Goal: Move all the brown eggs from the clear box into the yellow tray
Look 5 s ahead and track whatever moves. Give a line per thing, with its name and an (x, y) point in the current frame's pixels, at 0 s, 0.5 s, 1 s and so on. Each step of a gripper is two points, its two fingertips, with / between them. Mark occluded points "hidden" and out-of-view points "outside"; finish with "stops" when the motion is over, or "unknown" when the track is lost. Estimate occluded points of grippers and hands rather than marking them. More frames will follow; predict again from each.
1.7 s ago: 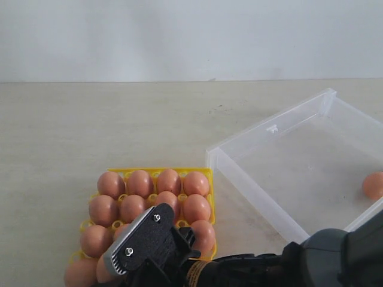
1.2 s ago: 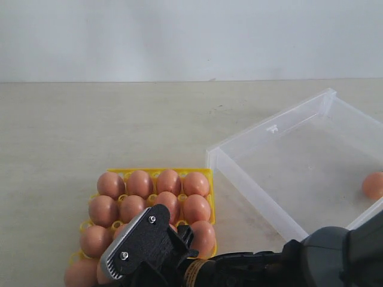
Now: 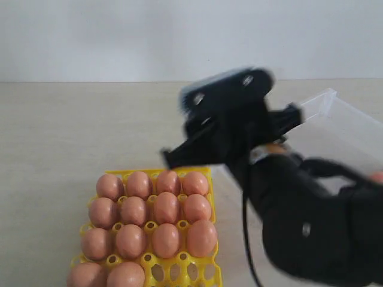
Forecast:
robot's right gripper: (192, 112)/(226, 99) outside outside outside (375, 143)/outside (367, 148)/outside outside (380, 165)/outside (372, 162)/outside outside outside

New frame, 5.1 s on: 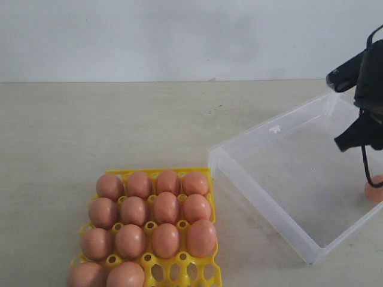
brown egg: hidden (175, 78) (237, 38) (250, 131) hidden hidden (170, 83) (151, 166) (126, 263) (144, 265) (158, 266)
robot's right gripper: (382, 137)/outside (204, 162)/(218, 151) (223, 56)/(241, 41) (145, 93)/(154, 73) (369, 141)/outside (165, 49)/(186, 39) (150, 62)/(171, 54) (134, 175)/(153, 160) (107, 283)/(133, 255) (138, 280)/(162, 260) (142, 283)/(166, 261)

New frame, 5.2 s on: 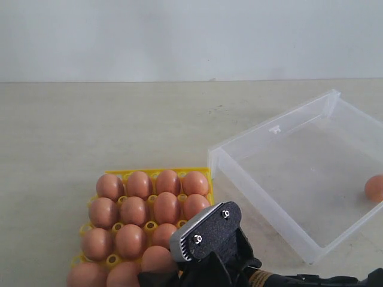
brown egg: (159, 265) (165, 276) stops
robot's right gripper: (143, 281)/(167, 259) (137, 285)/(169, 254) (364, 44)/outside outside (375, 16)/(376, 16) outside outside outside (346, 11)/(346, 11) (304, 66)/(304, 66) (285, 55)/(285, 55)

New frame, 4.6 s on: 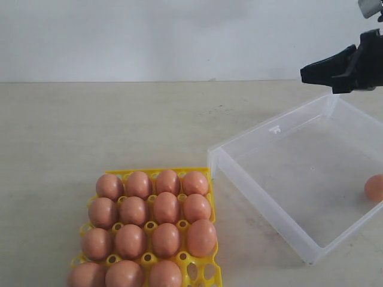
robot's right gripper: (302, 72)/(302, 72) (284, 67)/(284, 67) (303, 102)/(303, 102) outside outside outside (366, 140)/(379, 138) (364, 170)/outside (368, 196)/outside (351, 186)/(381, 176) (330, 172)/(365, 173)

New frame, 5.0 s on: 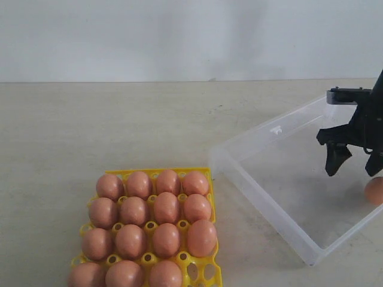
brown egg: (378, 191) (379, 193) (366, 202) (340, 217) (341, 223) (341, 225) (341, 226) (341, 227) (334, 225) (326, 223) (310, 212)
clear plastic box: (323, 173) (325, 175) (326, 176) (326, 176) (326, 176) (326, 176) (326, 176) (326, 176) (328, 178) (330, 181) (330, 181)
robot's right gripper: (330, 172)/(365, 173) (363, 178)/outside (327, 185)/(366, 192) (321, 190)/(356, 195) (291, 175)/(318, 182) (321, 176)/(345, 181) (320, 206)/(346, 208) (332, 216)/(341, 204) (346, 237)/(341, 219) (334, 239)/(331, 223) (313, 226)/(317, 213)

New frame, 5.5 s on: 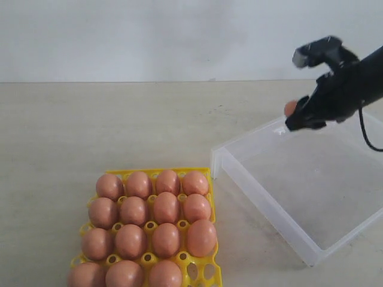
brown egg: (296, 112) hidden hidden (175, 242) (176, 241) (185, 250) (203, 246) (209, 245) (206, 256) (203, 264) (199, 265)
robot's right gripper: (289, 122)/(306, 113) outside outside (172, 234)/(194, 214) (156, 255)/(179, 239) (174, 275)/(197, 257) (176, 264)/(199, 246) (201, 254)/(223, 239) (193, 277)/(214, 255) outside/(210, 264) outside/(207, 265)

